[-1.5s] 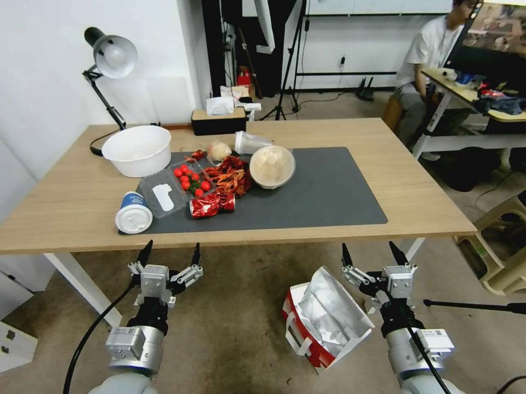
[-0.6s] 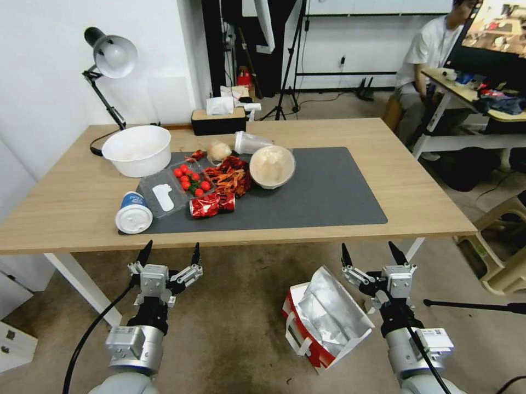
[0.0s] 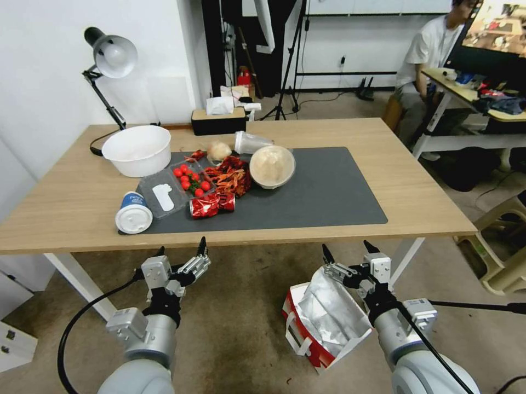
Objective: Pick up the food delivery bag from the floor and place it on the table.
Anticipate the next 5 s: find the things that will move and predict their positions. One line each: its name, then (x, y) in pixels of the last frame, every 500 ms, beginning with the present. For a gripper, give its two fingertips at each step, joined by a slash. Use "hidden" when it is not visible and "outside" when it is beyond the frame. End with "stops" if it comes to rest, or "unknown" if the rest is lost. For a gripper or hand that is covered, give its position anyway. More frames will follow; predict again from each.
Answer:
red and white delivery bag: (325, 321) (326, 320) (326, 319) (327, 318) (328, 317) (329, 315) (330, 313) (331, 311) (332, 308) (333, 306) (335, 303)

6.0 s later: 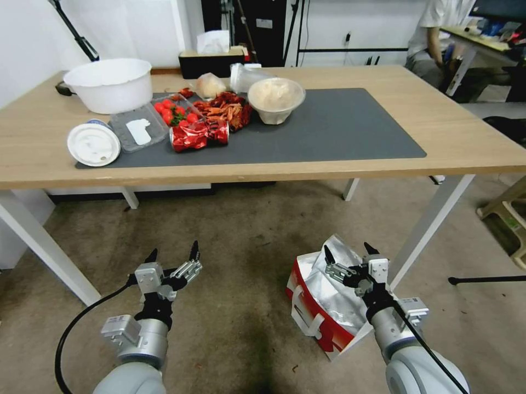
red and white delivery bag: (337, 300) (339, 297) (340, 295) (342, 292) (344, 289) (345, 286) (347, 284) stops
robot's right gripper: (365, 244)/(326, 246) (365, 244)/(326, 247) (366, 243)/(327, 246) (364, 244)/(326, 247) (364, 244)/(326, 247) (362, 246)/(324, 249) (362, 248)/(324, 252) (361, 246)/(324, 249) (379, 218)/(347, 228) (382, 203)/(356, 215) (356, 214)/(336, 229)

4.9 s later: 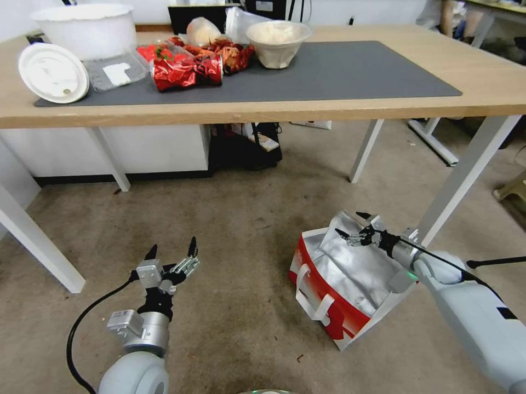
red and white delivery bag: (348, 281) (349, 281) (350, 282) (347, 276) (350, 300) (348, 312) (344, 314) (339, 319) stops
robot's left gripper: (158, 245)/(195, 237) (158, 244)/(194, 237) (156, 244)/(193, 236) (150, 242)/(188, 233) (145, 240)/(182, 229) stops
robot's right gripper: (356, 214)/(336, 229) (352, 216)/(335, 229) (347, 226)/(341, 230) (343, 224)/(343, 224) (325, 223)/(325, 223) (320, 225)/(320, 225) (317, 227)/(317, 228) (314, 233)/(314, 233) stops

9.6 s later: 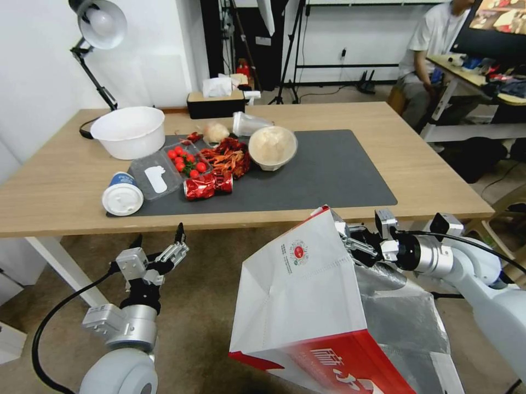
red and white delivery bag: (339, 322) (339, 322) (338, 321) (338, 320) (345, 294) (358, 206) (368, 114) (372, 121) (376, 128) (378, 133) (372, 133)
robot's right gripper: (311, 235)/(311, 236) (311, 235)/(311, 236) (310, 235)/(310, 235) (310, 234)/(310, 235) (315, 223)/(315, 223) (377, 92)/(377, 92) (436, 38)/(436, 38) (435, 70)/(435, 70) (434, 83)/(434, 83) (441, 83)/(428, 79) (451, 85)/(416, 80)

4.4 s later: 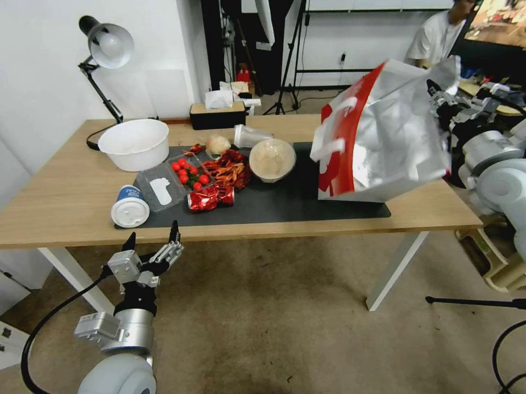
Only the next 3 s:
red and white delivery bag: (380, 133) (373, 133) (367, 134) (361, 134) stops
robot's left gripper: (137, 232)/(176, 221) (137, 233)/(177, 221) (136, 230)/(175, 218) (134, 223)/(174, 214) (125, 225)/(168, 220) (131, 239)/(173, 236) (132, 250)/(173, 247)
robot's right gripper: (440, 84)/(430, 80) (453, 80)/(421, 75) (442, 92)/(406, 88) (415, 126)/(379, 125) (399, 171)/(361, 172) (377, 222)/(342, 225) (363, 234)/(330, 237)

